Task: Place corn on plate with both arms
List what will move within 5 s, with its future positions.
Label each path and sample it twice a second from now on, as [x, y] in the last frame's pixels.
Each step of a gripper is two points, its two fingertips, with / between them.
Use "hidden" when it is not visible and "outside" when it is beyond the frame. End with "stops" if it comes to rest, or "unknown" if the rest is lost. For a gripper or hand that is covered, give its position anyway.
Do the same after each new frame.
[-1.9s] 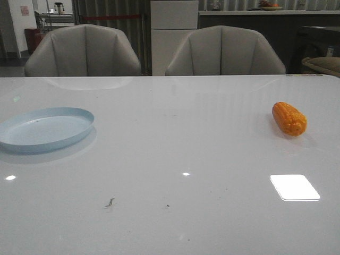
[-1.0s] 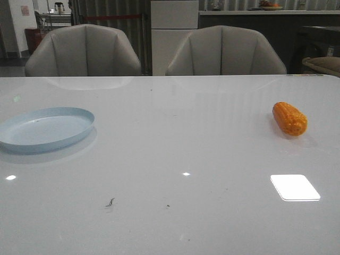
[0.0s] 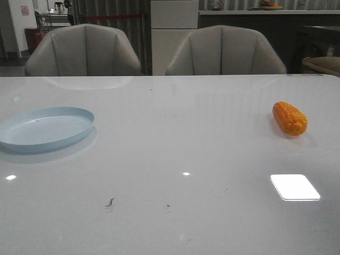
light blue plate: [45, 129] [45, 129] [45, 129] [47, 128] [61, 117] [99, 80] [153, 90] [163, 128] stops
robot's left gripper: outside outside outside/[14, 117] outside/[20, 137] [16, 123]/[22, 121] [63, 76]/[68, 73] [119, 92]/[124, 90] [119, 118]/[133, 113] [115, 82]/[130, 76] outside outside
robot's right gripper: outside outside outside outside outside outside outside outside outside outside [294, 59]/[320, 63]

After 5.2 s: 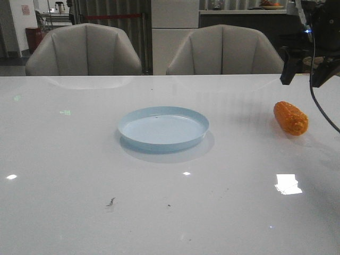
orange corn cob: [290, 118] [291, 118] [282, 109] [229, 91] [170, 100] [168, 126] stops
robot's right gripper: [287, 85]/[312, 88] [279, 113]/[303, 116] [279, 119]/[300, 122] [212, 81]/[231, 81] [151, 117]/[171, 114] [150, 128]/[173, 124] [155, 61]/[179, 62] outside outside outside outside

